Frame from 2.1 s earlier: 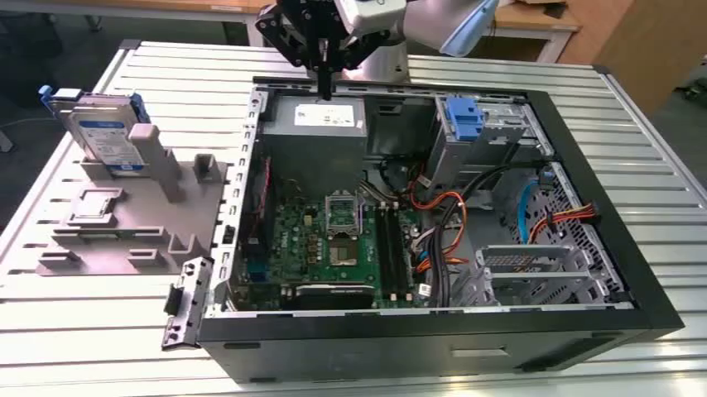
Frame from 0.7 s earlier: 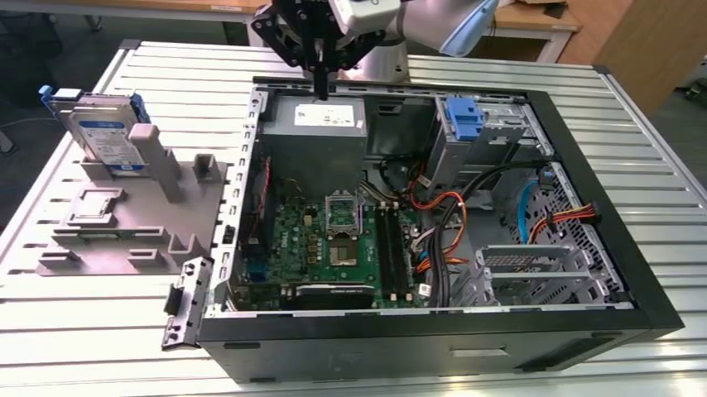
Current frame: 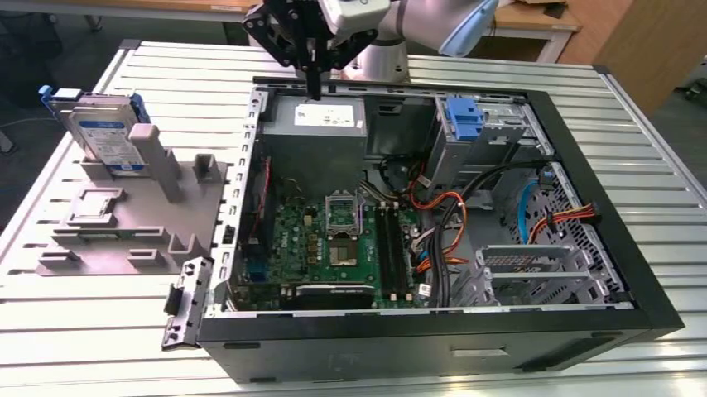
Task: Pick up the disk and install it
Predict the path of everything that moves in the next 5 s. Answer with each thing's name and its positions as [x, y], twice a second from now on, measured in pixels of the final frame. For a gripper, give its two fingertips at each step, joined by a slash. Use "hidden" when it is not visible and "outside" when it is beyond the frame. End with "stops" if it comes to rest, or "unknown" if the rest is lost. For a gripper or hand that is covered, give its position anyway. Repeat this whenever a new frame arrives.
gripper: [318, 97]/[318, 97] [311, 97]/[311, 97] [308, 97]/[308, 97] [308, 98]/[308, 98] [307, 98]/[307, 98] [305, 98]/[304, 98] stops

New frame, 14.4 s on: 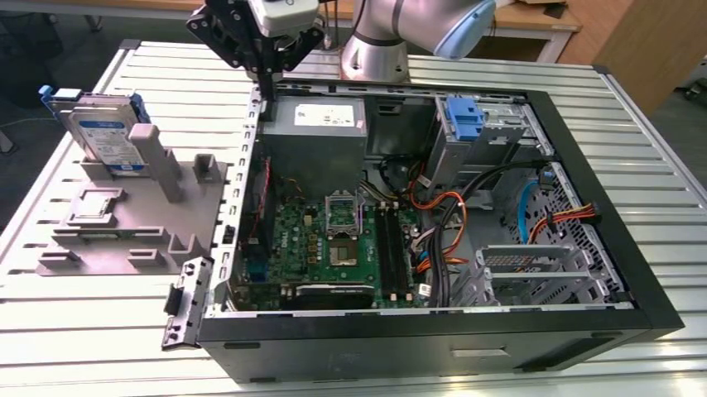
gripper: [274, 99]/[274, 99] [273, 99]/[273, 99] [269, 100]/[269, 100] [268, 100]/[268, 100] [267, 100]/[266, 100] [265, 100]/[264, 100] [262, 100]/[262, 100] [261, 100]/[261, 100] stops

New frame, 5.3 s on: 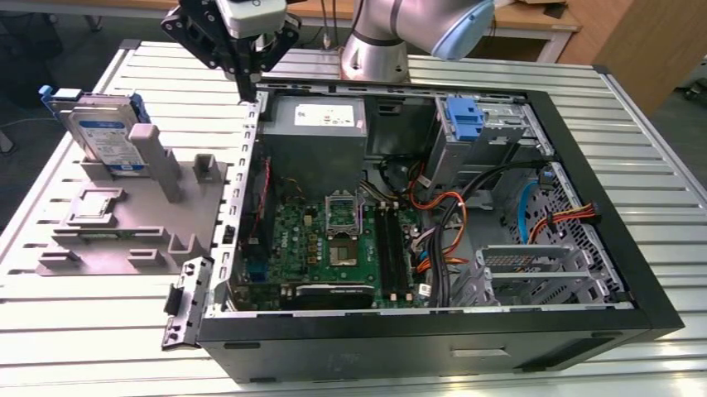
gripper: [254, 100]/[254, 100] [251, 100]/[251, 100] [248, 100]/[248, 100] [246, 100]/[245, 100] [245, 100]/[244, 100] [244, 100]/[243, 100] [241, 100]/[240, 100] [236, 100]/[236, 100] [232, 100]/[232, 100] [229, 100]/[228, 100] [225, 100]/[225, 100]

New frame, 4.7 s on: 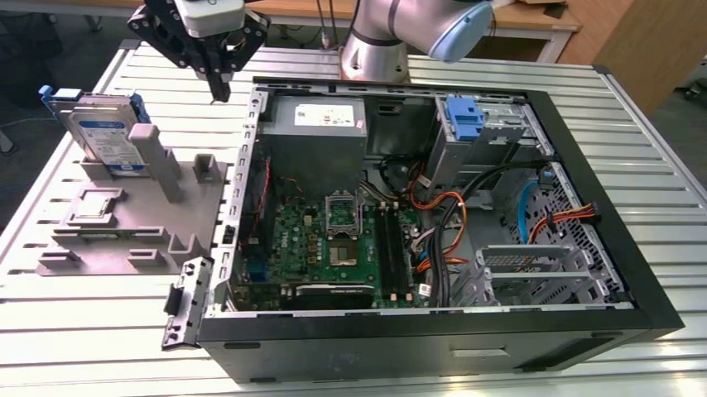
gripper: [227, 100]/[227, 100] [224, 100]/[224, 100] [222, 100]/[222, 100] [218, 100]/[218, 100] [212, 101]/[212, 101] [212, 101]/[211, 101] [206, 101]/[206, 101] [201, 101]/[201, 101] stops

